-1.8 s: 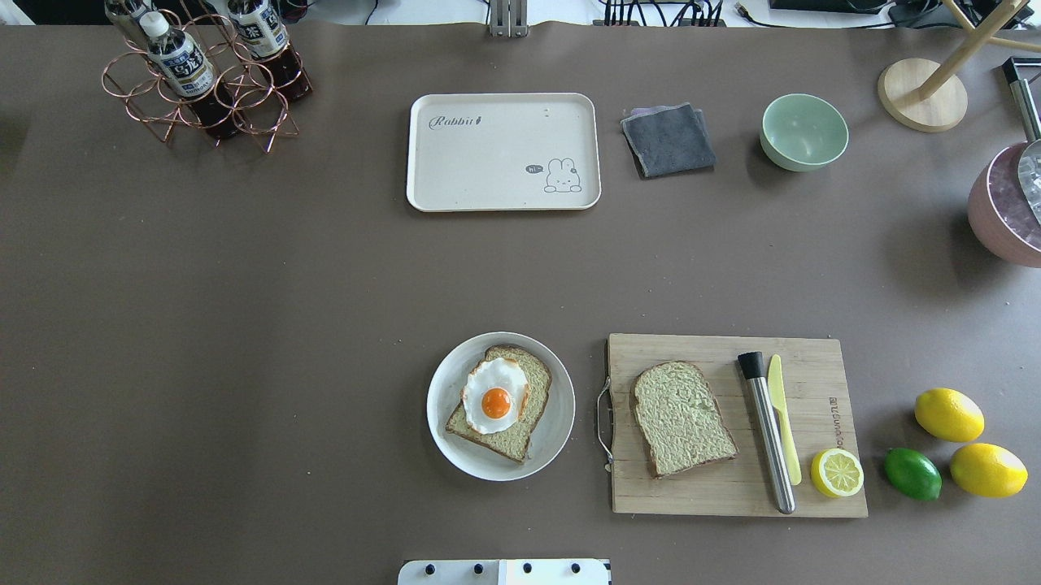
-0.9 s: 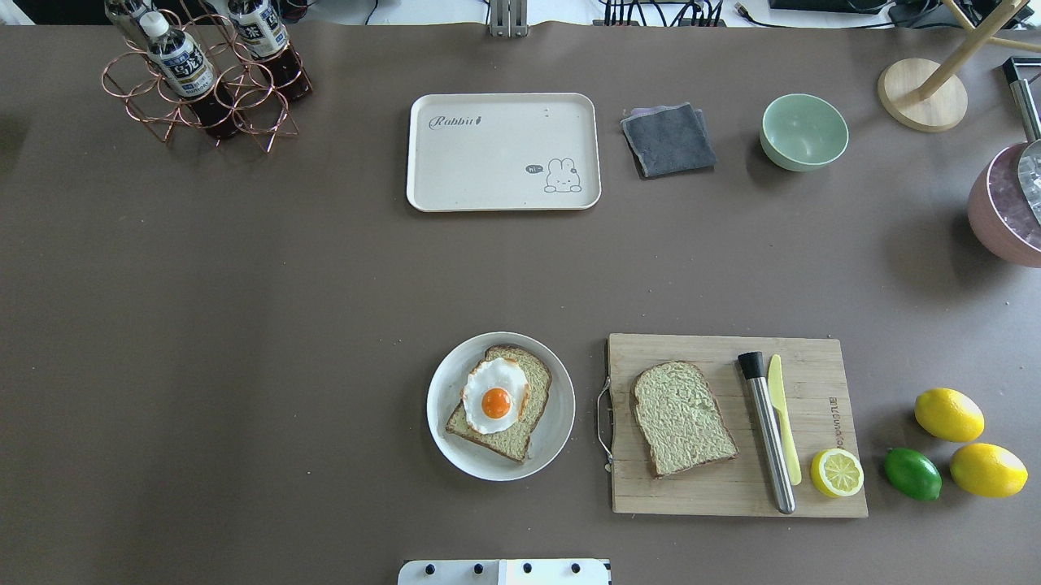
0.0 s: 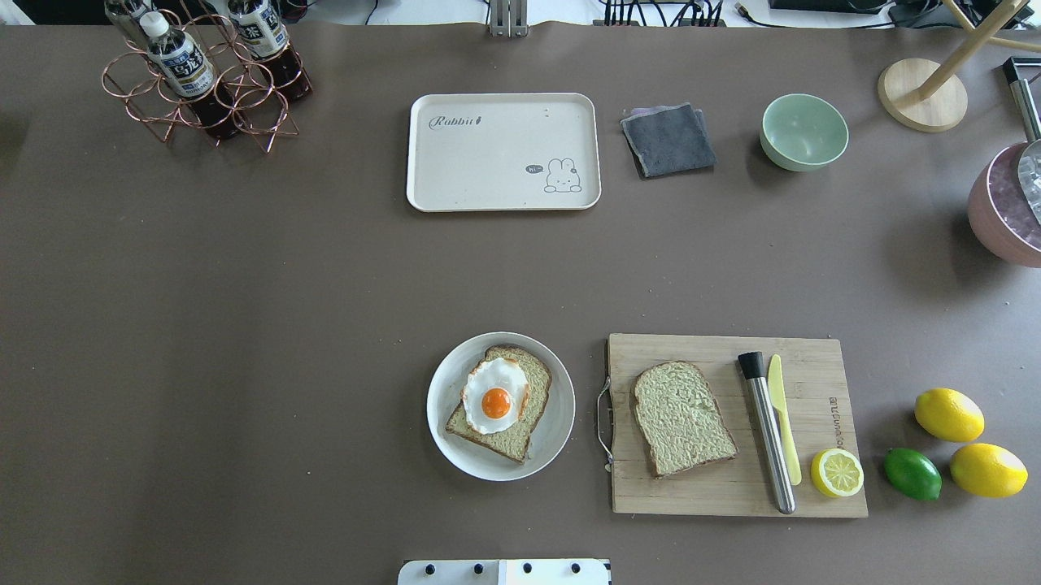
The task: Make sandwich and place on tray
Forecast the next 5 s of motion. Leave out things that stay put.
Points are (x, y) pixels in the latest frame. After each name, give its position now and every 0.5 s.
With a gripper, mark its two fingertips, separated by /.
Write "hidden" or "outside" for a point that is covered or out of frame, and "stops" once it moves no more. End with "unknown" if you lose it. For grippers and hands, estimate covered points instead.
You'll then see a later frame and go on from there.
robot's left gripper: outside outside outside outside outside outside outside outside outside/(9, 269) (60, 279)/(86, 266) (98, 279)/(123, 260)
robot's right gripper: outside outside outside outside outside outside outside outside (1022, 233)/outside (996, 236)/(1026, 235) (981, 221)/(1002, 222)

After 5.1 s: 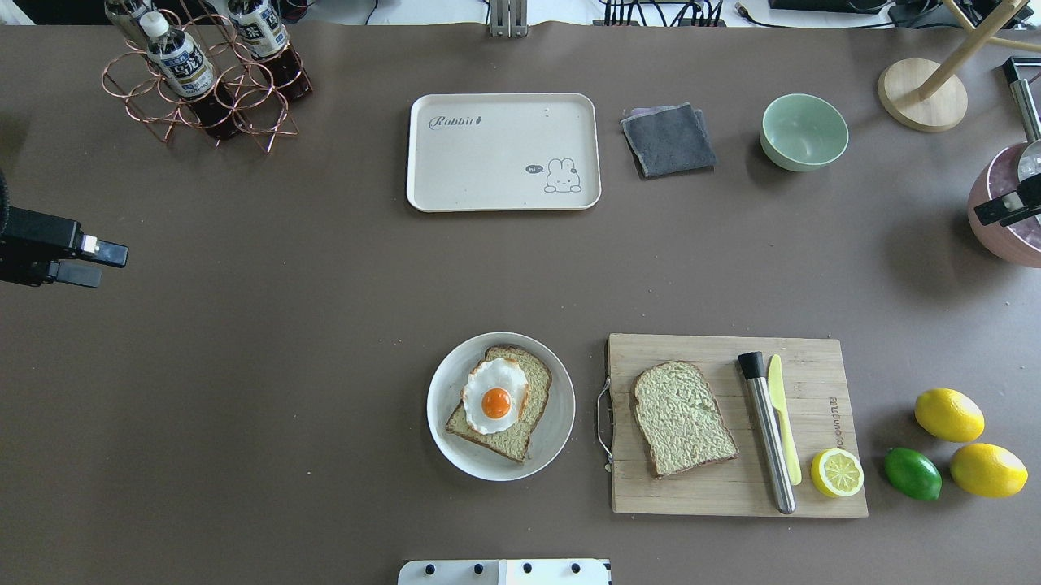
plain bread slice: (682, 419) (682, 419) (682, 419) (682, 419) (682, 419) (682, 419) (682, 419) (682, 419) (677, 419) (671, 417) (668, 401)
robot's left gripper: (103, 279)/(128, 260) (158, 281)/(184, 261) (207, 284)/(235, 260) (223, 288)/(251, 265) stops
robot's right gripper: (978, 219)/(998, 220) (950, 195)/(969, 195) (859, 171)/(894, 178) (733, 206)/(775, 223) (691, 287)/(734, 302) (691, 340)/(734, 351) (678, 380)/(717, 386) (681, 392)/(716, 397) (684, 395)/(716, 400) (699, 394)/(703, 395) (697, 386)/(700, 386)

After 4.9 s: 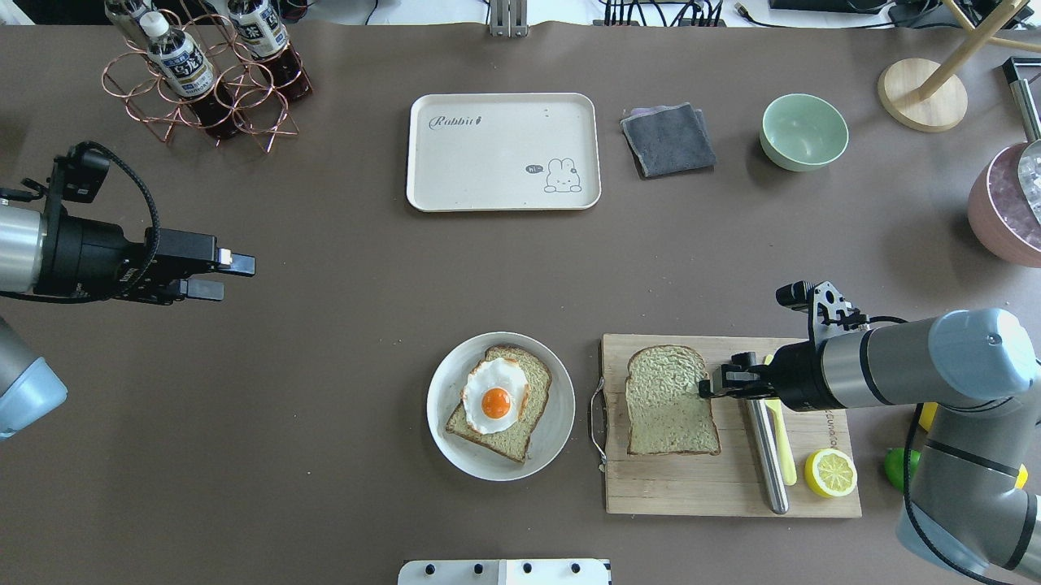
plain bread slice: (670, 401) (653, 398) (584, 400) (515, 402) (488, 403) stops
robot's left gripper: (226, 291)/(255, 268) (228, 292)/(257, 269) (230, 294)/(259, 271) (240, 297)/(270, 275) (252, 303)/(283, 281) (253, 304)/(284, 282) (253, 304)/(284, 283) (258, 303)/(289, 281) (311, 324)/(343, 305) (359, 354)/(380, 345) (415, 374)/(438, 366)
robot's right gripper: (699, 387)/(702, 387) (651, 372)/(653, 372) (557, 373)/(560, 373) (529, 391)/(531, 392) (531, 393)/(533, 395) (534, 392)/(536, 393) (527, 389)/(536, 394) (519, 349)/(563, 375) (556, 280)/(604, 316) (595, 249)/(643, 284) (616, 247)/(664, 280)

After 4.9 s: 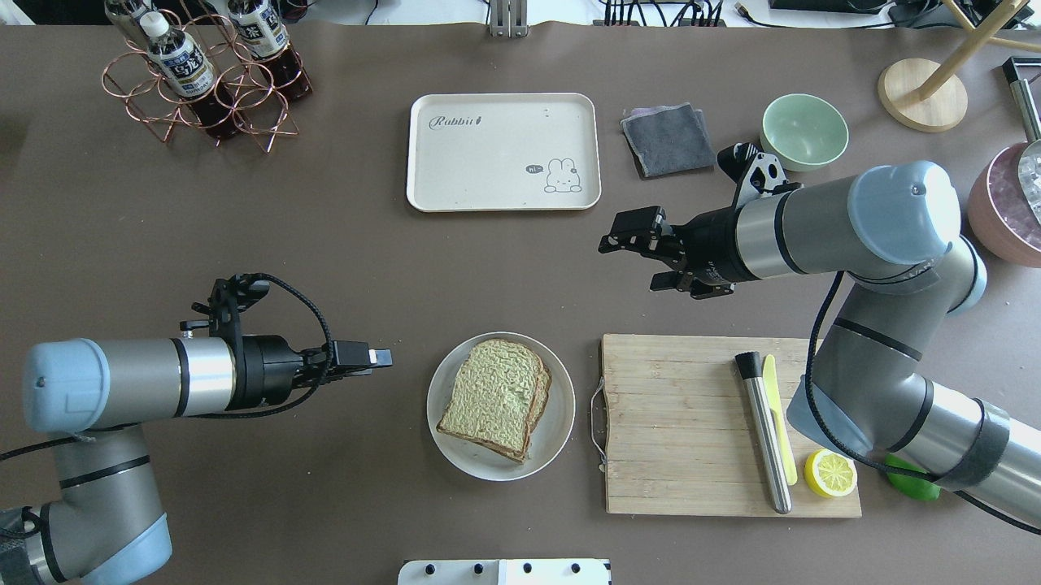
plain bread slice: (490, 397) (490, 397) (490, 397) (490, 397) (490, 397) (490, 396) (490, 394) (485, 390) (479, 363) (477, 322) (479, 254)
round white plate: (501, 406) (501, 406) (501, 406) (501, 406) (501, 406) (502, 405) (503, 403) (503, 402) (497, 376) (493, 337) (494, 269)
bread slice with fried egg: (499, 403) (499, 403) (499, 403) (499, 403) (499, 403) (500, 402) (501, 401) (499, 399) (494, 373) (489, 334) (490, 266)
robot's left gripper: (409, 373)/(430, 366) (418, 370)/(441, 363) (410, 370)/(435, 365) (416, 387)/(441, 383) (419, 388)/(440, 385) (427, 402)/(447, 399) (435, 402)/(438, 401) (436, 397)/(437, 397) (428, 376)/(430, 375) (419, 311)/(421, 310) (422, 249)/(424, 248)
robot's right gripper: (614, 247)/(662, 280) (620, 248)/(667, 280) (617, 250)/(664, 282) (618, 248)/(665, 281) (617, 247)/(664, 280) (623, 249)/(669, 282) (628, 252)/(674, 284) (628, 252)/(674, 284) (628, 252)/(674, 283) (635, 253)/(682, 285) (663, 245)/(710, 275)

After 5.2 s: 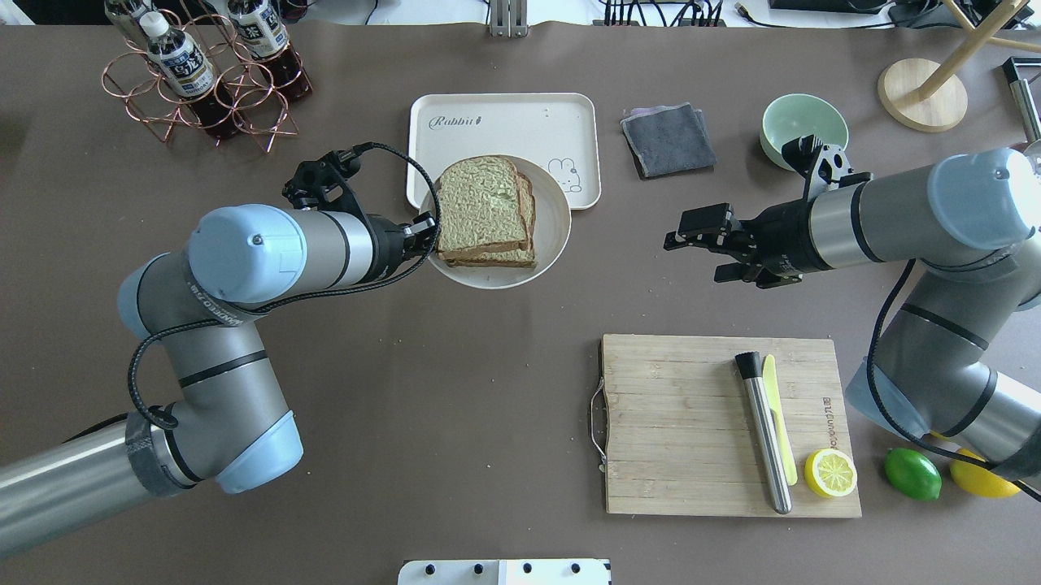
plain bread slice: (481, 206) (496, 150) (491, 130) (490, 132) (492, 139) stops
round white plate: (496, 223) (508, 162) (503, 140) (501, 141) (501, 148) stops
bread slice with fried egg: (491, 219) (503, 161) (498, 140) (496, 141) (497, 148) stops
robot's left gripper: (444, 233)/(446, 232) (455, 193)/(456, 192) (447, 174)/(448, 173) (447, 178)/(448, 176) (444, 183)/(455, 171) (434, 172)/(451, 155) (436, 164)/(455, 144) (380, 186)/(430, 147) (268, 192)/(333, 164) (85, 143)/(169, 141) outside
robot's right gripper: (676, 241)/(722, 270) (682, 238)/(728, 267) (683, 237)/(729, 267) (683, 238)/(729, 267) (681, 237)/(728, 266) (681, 236)/(727, 265) (680, 235)/(726, 264) (703, 214)/(749, 245) (773, 200)/(824, 221) (919, 191)/(983, 190) outside

